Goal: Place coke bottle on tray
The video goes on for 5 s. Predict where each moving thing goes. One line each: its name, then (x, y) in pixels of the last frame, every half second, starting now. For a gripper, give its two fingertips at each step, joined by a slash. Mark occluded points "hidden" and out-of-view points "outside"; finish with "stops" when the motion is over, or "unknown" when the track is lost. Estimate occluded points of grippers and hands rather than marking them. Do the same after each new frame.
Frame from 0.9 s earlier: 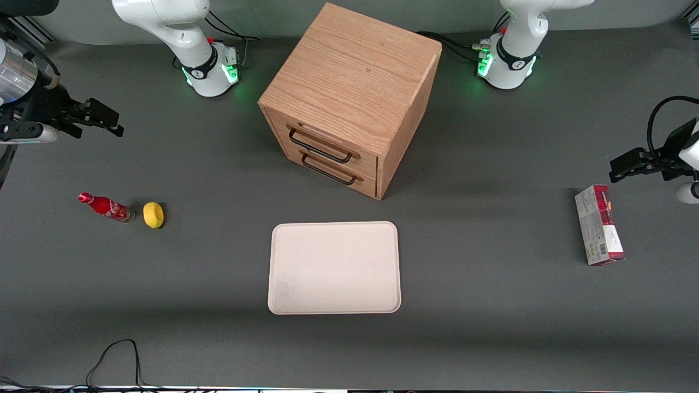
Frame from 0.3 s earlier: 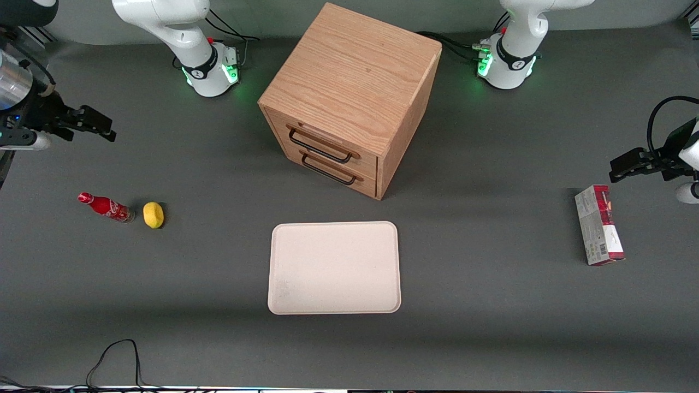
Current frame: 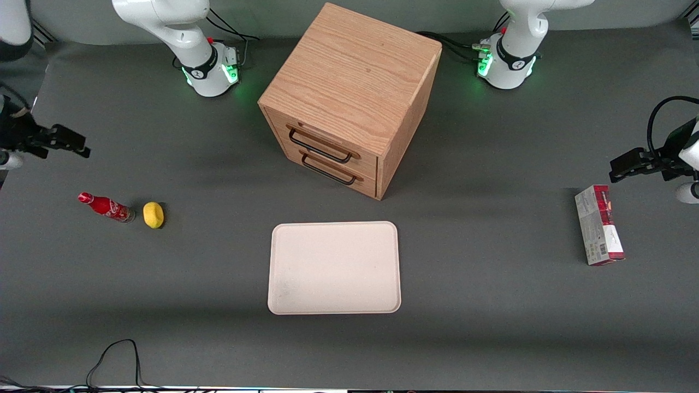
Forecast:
red coke bottle: (108, 207) (108, 207) (108, 207) (108, 207) (109, 210) (109, 213) (107, 214) (127, 206) (200, 225) (253, 252) (267, 268)
gripper: (48, 156)/(87, 155) (40, 187)/(76, 183) (61, 197)/(93, 192) (70, 199)/(100, 194) (81, 201)/(101, 197) (86, 204)/(96, 202) (81, 210)/(92, 207) (91, 191)/(106, 188) (190, 214)/(204, 210) (253, 259)/(265, 255) (261, 273)/(272, 269)

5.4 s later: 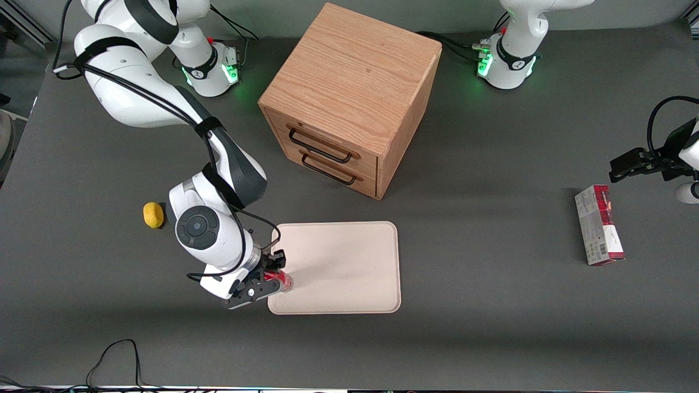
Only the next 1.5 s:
gripper: (261, 276)/(277, 271) (247, 282)/(280, 271) (177, 247)/(214, 244) (99, 178)/(136, 180)

